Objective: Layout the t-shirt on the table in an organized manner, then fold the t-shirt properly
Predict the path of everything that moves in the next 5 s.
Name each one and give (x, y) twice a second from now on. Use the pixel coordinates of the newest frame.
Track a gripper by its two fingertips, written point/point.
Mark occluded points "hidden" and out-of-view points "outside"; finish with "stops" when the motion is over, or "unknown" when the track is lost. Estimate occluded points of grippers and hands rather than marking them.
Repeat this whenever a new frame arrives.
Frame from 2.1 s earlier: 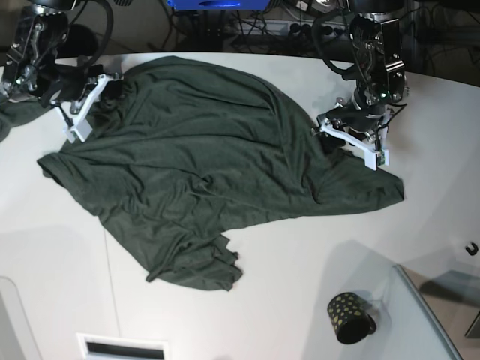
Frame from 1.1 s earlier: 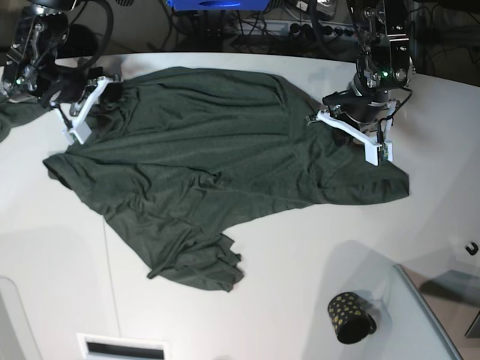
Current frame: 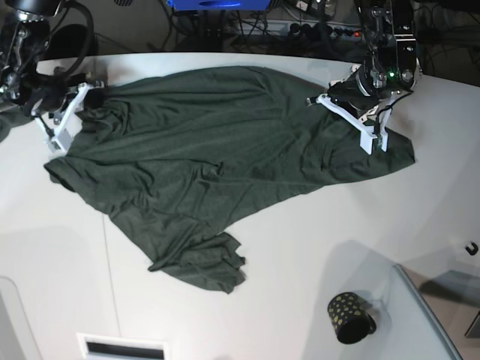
dark green t-shirt: (205, 163) (210, 156) (210, 156) (208, 160) (199, 165) (193, 166) stops
robot's left gripper: (334, 114)/(333, 114) (357, 81)/(333, 83) (392, 132)/(392, 132) (356, 164)/(356, 164) (324, 219)/(324, 219) (364, 216)/(363, 216) (460, 110)/(460, 110) (442, 84)/(442, 84) (396, 114)/(396, 114) (382, 132)/(359, 135) (357, 150)/(339, 151)
robot's right gripper: (105, 108)/(97, 109) (113, 116)/(93, 127) (154, 129)/(151, 131) (152, 127)/(152, 128) (202, 90)/(202, 91) (270, 99)/(263, 113) (328, 108)/(312, 133) (325, 112)/(310, 137) (309, 112)/(304, 120) (319, 103)/(305, 125) (305, 103)/(292, 125)

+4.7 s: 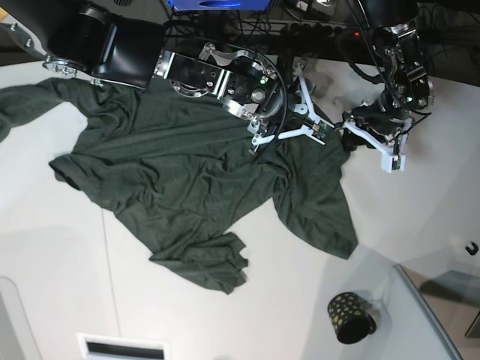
robot's left gripper: (365, 145)/(346, 147) (345, 151)/(345, 151) (354, 147)/(353, 147) (361, 160)/(344, 161) (353, 155)/(353, 155) (349, 180)/(348, 180) (282, 210)/(282, 210) (287, 216)/(255, 214) (313, 196)/(294, 195) (303, 187)/(300, 187) (309, 174)/(308, 174)
robot's right gripper: (309, 102)/(296, 125) (304, 103)/(291, 125) (304, 106)/(290, 128) (302, 105)/(287, 127) (296, 107)/(281, 128) (292, 107)/(277, 128) (265, 127)/(246, 147) (258, 123)/(239, 142) (260, 117)/(240, 137) (260, 117)/(240, 137) (241, 129)/(220, 145)

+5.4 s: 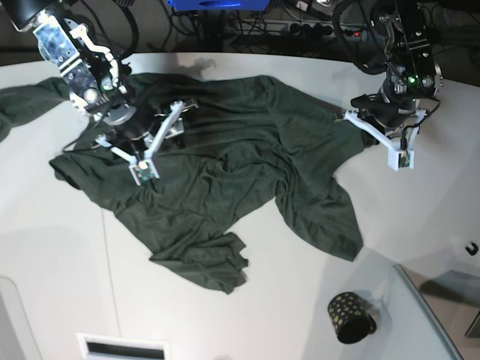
dark green t-shirt: (198, 167) (211, 162) (211, 160) (211, 160) (211, 160) (211, 160) (212, 160) (217, 161) (225, 163) stops
robot's left gripper: (367, 141)/(365, 142) (393, 101)/(392, 102) (384, 87)/(383, 87) (385, 88)/(384, 88) stops
robot's right gripper: (190, 147)/(164, 157) (99, 146)/(77, 144) (95, 147)/(66, 147) (110, 139)/(85, 137) (3, 144)/outside outside outside (61, 174)/(60, 174) (237, 213)/(236, 214) (92, 184)/(56, 189) (90, 139)/(64, 134)

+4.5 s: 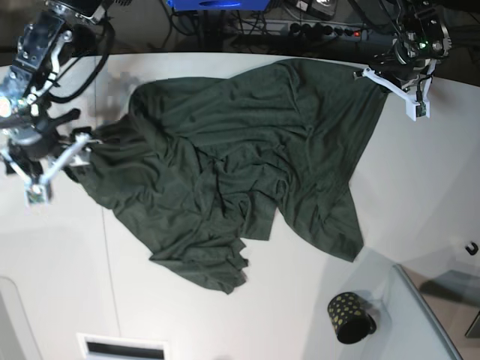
dark green t-shirt: (228, 164) (228, 164) (227, 164) (222, 157) (215, 148) (214, 147) (214, 146) (213, 145) stops
robot's left gripper: (385, 87)/(384, 87) (388, 89)/(387, 89) (393, 97)/(392, 97) (396, 96)/(395, 97) (395, 97)/(394, 97) (395, 96)/(394, 96) (396, 96)/(395, 96) (396, 96)/(395, 96) (396, 96)/(394, 96) (396, 96)/(395, 96) (395, 91)/(394, 91)
robot's right gripper: (92, 184)/(56, 189) (90, 139)/(64, 134) (102, 140)/(99, 139) (87, 86)/(86, 86) (59, 74)/(56, 74) (48, 118)/(32, 114) (64, 107)/(39, 100) (61, 84)/(59, 84) (67, 88)/(40, 84) (62, 104)/(41, 96) (69, 106)/(63, 103)

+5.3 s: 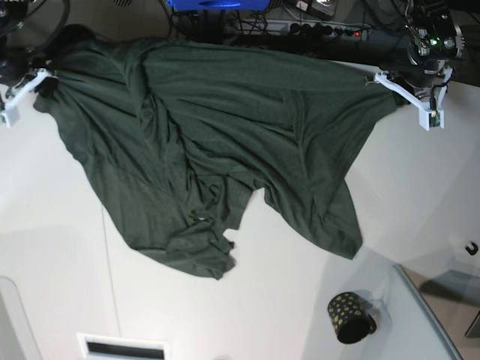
dark green t-shirt: (212, 139) (204, 166) (202, 287) (148, 335) (174, 241) (176, 220) (179, 206) (179, 199) (180, 198) (179, 198) (183, 196)
robot's left gripper: (400, 99)/(399, 99) (387, 188)/(385, 188) outside outside (354, 216)/(352, 215) (373, 164)/(372, 164) (374, 130)/(373, 130) (371, 120)/(369, 120) (395, 115)/(361, 108) (349, 176)/(349, 176) (352, 148)/(352, 148)
robot's right gripper: (56, 94)/(55, 93) (33, 172)/(31, 172) outside outside (44, 197)/(43, 197) (34, 159)/(33, 159) (22, 141)/(20, 141) (28, 139)/(17, 137) outside (30, 171)/(30, 171) (25, 182)/(24, 182)

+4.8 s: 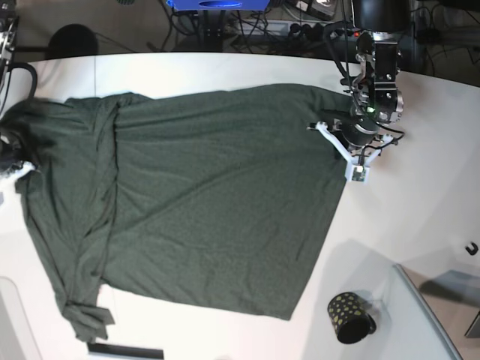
dark green t-shirt: (179, 198) (188, 192) (190, 191) stops
robot's left gripper: (339, 154)/(339, 154) (357, 138)/(357, 138) (360, 164)/(360, 164) (429, 123)/(429, 123) (430, 124)/(430, 124) (430, 125)/(430, 125) (429, 129)/(429, 129) (407, 140)/(407, 140) (370, 167)/(370, 167) (356, 172)/(356, 172) (356, 163)/(356, 163)
robot's right gripper: (28, 180)/(28, 180) (19, 181)/(18, 181) (67, 154)/(65, 154) (167, 95)/(155, 108) (171, 79)/(160, 92) (171, 94)/(159, 107) (168, 89)/(158, 100) (155, 80)/(152, 83) (149, 68)/(146, 71) (153, 85)/(150, 88) (153, 74)/(150, 77)

